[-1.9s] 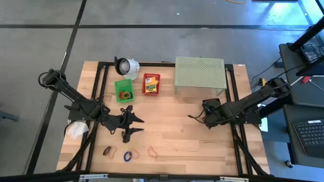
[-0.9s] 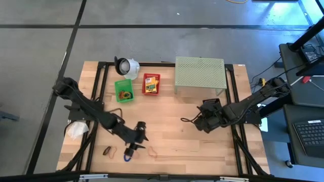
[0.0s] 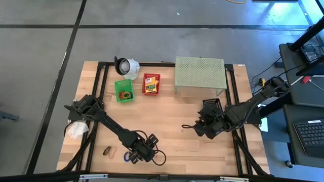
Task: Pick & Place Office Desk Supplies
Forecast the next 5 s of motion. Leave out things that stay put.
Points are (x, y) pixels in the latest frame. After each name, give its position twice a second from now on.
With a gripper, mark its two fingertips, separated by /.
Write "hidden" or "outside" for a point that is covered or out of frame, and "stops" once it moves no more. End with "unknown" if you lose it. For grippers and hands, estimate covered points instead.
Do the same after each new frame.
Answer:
robot's left gripper: (152, 149)/(147, 154) (153, 151)/(147, 156) (150, 153)/(150, 153) (154, 145)/(154, 145) (162, 128)/(162, 128) (165, 123)/(165, 123) (166, 124)/(166, 124) stops
robot's right gripper: (195, 121)/(199, 118) (190, 125)/(193, 121) (188, 127)/(191, 123) (185, 132)/(187, 127) (183, 128)/(184, 123) (175, 130)/(176, 124) (167, 126)/(169, 117) (166, 131)/(168, 122) (166, 130)/(168, 121) (165, 125)/(167, 120) (166, 123)/(166, 123)

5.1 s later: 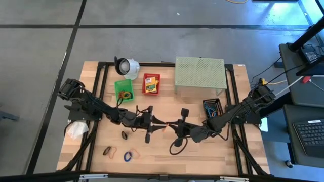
orange rubber band: (165, 127) (172, 122) (190, 108) (204, 105) hidden hidden hidden hidden hidden hidden hidden
robot's left gripper: (166, 125)/(166, 127) (161, 123)/(160, 131) (151, 117)/(152, 123) (149, 111)/(151, 117) (148, 110)/(150, 116) (148, 110)/(150, 115) (147, 111)/(149, 117) stops
robot's right gripper: (166, 123)/(166, 123) (171, 116)/(171, 116) (192, 105)/(192, 105) (204, 104)/(204, 104) (211, 105)/(211, 105) (215, 108)/(215, 108) (218, 110)/(218, 110) (215, 111)/(219, 110) (215, 113)/(221, 111) (216, 111)/(222, 110) (214, 109)/(220, 107)

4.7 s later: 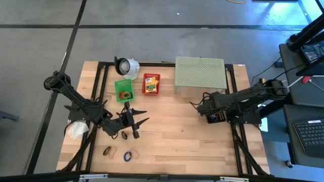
orange rubber band: (135, 154) (135, 154) (135, 154) (135, 154) (135, 154) hidden hidden hidden hidden (171, 143) (172, 142)
robot's left gripper: (147, 112)/(149, 118) (148, 113)/(149, 119) (148, 114)/(149, 120) (149, 117)/(150, 122) (142, 135)/(141, 140) (138, 154)/(136, 159) (135, 156)/(132, 160) (134, 156)/(133, 158) (142, 156)/(142, 156) (164, 150)/(164, 150) (170, 148)/(170, 148)
robot's right gripper: (216, 108)/(221, 106) (210, 109)/(216, 108) (212, 109)/(218, 107) (212, 107)/(218, 105) (195, 112)/(200, 108) (183, 124)/(187, 119) (180, 128)/(184, 122) (179, 131)/(182, 125) (178, 134)/(180, 127) (175, 148)/(175, 140) (170, 146)/(171, 137)

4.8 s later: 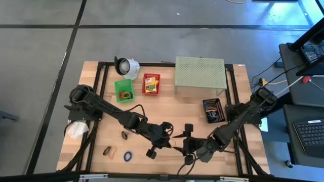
robot's left gripper: (171, 147)/(171, 147) (170, 148)/(170, 148) (169, 147)/(169, 147) (169, 132)/(168, 139) (160, 129)/(158, 139) (135, 119)/(136, 126) (140, 114)/(142, 122) (143, 104)/(147, 111) (146, 103)/(149, 111) (148, 101)/(150, 109) (149, 106)/(151, 114)
robot's right gripper: (173, 147)/(173, 137) (170, 145)/(171, 139) (170, 143)/(170, 142) (170, 140)/(170, 139) (169, 128)/(169, 128) (198, 111)/(198, 111) (215, 106)/(215, 106) (216, 108)/(216, 108) (215, 108)/(215, 108) (214, 109)/(218, 107) (211, 108)/(217, 105)

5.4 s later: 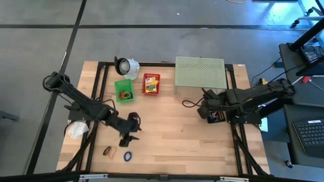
robot's left gripper: (142, 131)/(140, 139) (133, 139)/(131, 147) (129, 148)/(127, 155) (130, 147)/(128, 153) (129, 150)/(128, 153) (129, 152)/(128, 152) (131, 150)/(131, 150) (135, 118)/(135, 118) (125, 88)/(125, 88) (119, 87)/(119, 87) (121, 90)/(121, 90)
robot's right gripper: (204, 108)/(208, 105) (194, 112)/(198, 108) (192, 117)/(196, 113) (190, 122)/(193, 118) (188, 123)/(191, 119) (188, 124)/(191, 119) (188, 124)/(190, 119) (187, 124)/(190, 119) (185, 125)/(187, 120) stops

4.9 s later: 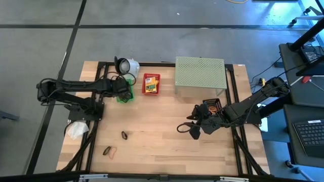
black elastic band: (124, 135) (124, 135) (124, 135) (124, 135) (124, 135) hidden hidden hidden (161, 127) (166, 130) (168, 130)
robot's left gripper: (121, 89)/(121, 89) (120, 90)/(123, 92) (124, 92)/(127, 97) (127, 111)/(126, 116) (124, 126)/(120, 134) (125, 131)/(121, 138) (123, 135)/(123, 135) (140, 133)/(140, 133) (161, 129)/(161, 129) (164, 128)/(164, 128) (168, 130)/(168, 130)
robot's right gripper: (184, 123)/(187, 118) (184, 124)/(186, 119) (184, 124)/(186, 119) (184, 125)/(186, 119) (182, 128)/(184, 123) (182, 128)/(184, 123) (181, 128)/(183, 123) (174, 134)/(175, 128) (168, 127)/(170, 121) (167, 135)/(168, 127) (166, 132)/(167, 124)

